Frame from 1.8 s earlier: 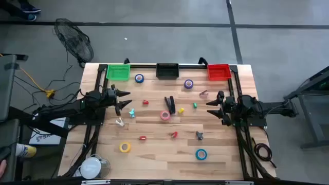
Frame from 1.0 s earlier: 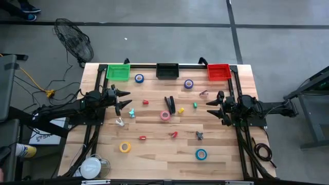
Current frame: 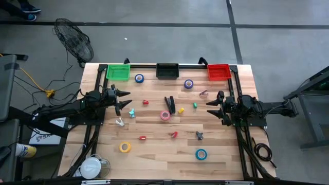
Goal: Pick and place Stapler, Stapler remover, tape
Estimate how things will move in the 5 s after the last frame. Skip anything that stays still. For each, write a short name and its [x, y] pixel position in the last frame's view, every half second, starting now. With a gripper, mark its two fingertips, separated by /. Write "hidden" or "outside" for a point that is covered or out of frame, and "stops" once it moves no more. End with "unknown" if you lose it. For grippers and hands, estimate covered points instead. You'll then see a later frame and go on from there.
robot's left gripper: [130, 94]/[132, 101] [130, 94]/[132, 101] [130, 93]/[132, 100] [130, 93]/[132, 100] [130, 92]/[132, 98] [131, 98]/[134, 104] [127, 111]/[129, 117] [119, 124]/[124, 129] [120, 137]/[126, 142] [118, 142]/[123, 147] [121, 142]/[123, 145]

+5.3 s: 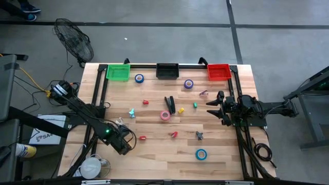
robot's left gripper: [121, 143]/[123, 145] [123, 144]/[124, 146] [123, 144]/[124, 145] [130, 127]/[130, 127] [129, 84]/[130, 84] [120, 68]/[120, 69] [121, 64]/[122, 64] [118, 65]/[118, 65] [119, 67]/[120, 67] [118, 68]/[121, 69] [118, 69]/[123, 71]

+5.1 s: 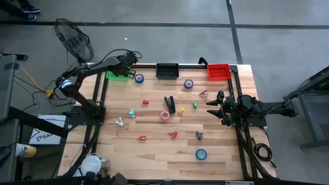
robot's left gripper: [118, 69]/[123, 71] [117, 79]/[121, 82] [122, 97]/[123, 103] [123, 107]/[121, 113] [122, 112]/[117, 121] [123, 116]/[117, 125] [123, 116]/[117, 124] [120, 116]/[114, 124] [121, 115]/[116, 122] [123, 113]/[115, 122] [123, 112]/[115, 120]

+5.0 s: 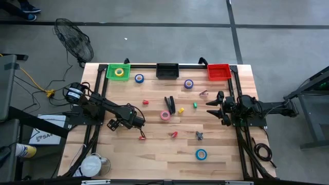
robot's left gripper: [123, 112]/[115, 120] [125, 112]/[118, 121] [128, 116]/[118, 122] [130, 119]/[119, 122] [129, 119]/[118, 121] [128, 119]/[120, 120] [127, 120]/[123, 121] [132, 121]/[130, 124] [156, 108]/[155, 111] [163, 76]/[165, 79] [162, 64]/[165, 66]

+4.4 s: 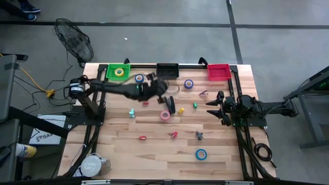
robot's left gripper: [163, 81]/[165, 85] [162, 64]/[164, 66] [162, 64]/[165, 66] [163, 65]/[166, 67] [162, 65]/[167, 68] [158, 64]/[163, 68] [143, 71]/[148, 76] [138, 76]/[143, 80] [138, 78]/[143, 81] [139, 81]/[141, 82] [139, 79]/[140, 80]

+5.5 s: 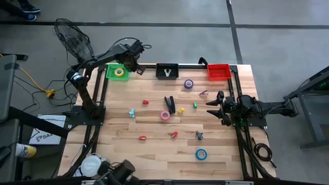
robot's left gripper: [133, 69]/[133, 69] [129, 68]/[129, 69] [127, 68]/[128, 68] [123, 68]/[124, 68] [122, 70]/[124, 70] [121, 70]/[125, 71] [122, 70]/[125, 71] [124, 67]/[128, 69] [131, 78]/[133, 81] [130, 86]/[133, 89] [123, 95]/[127, 97]

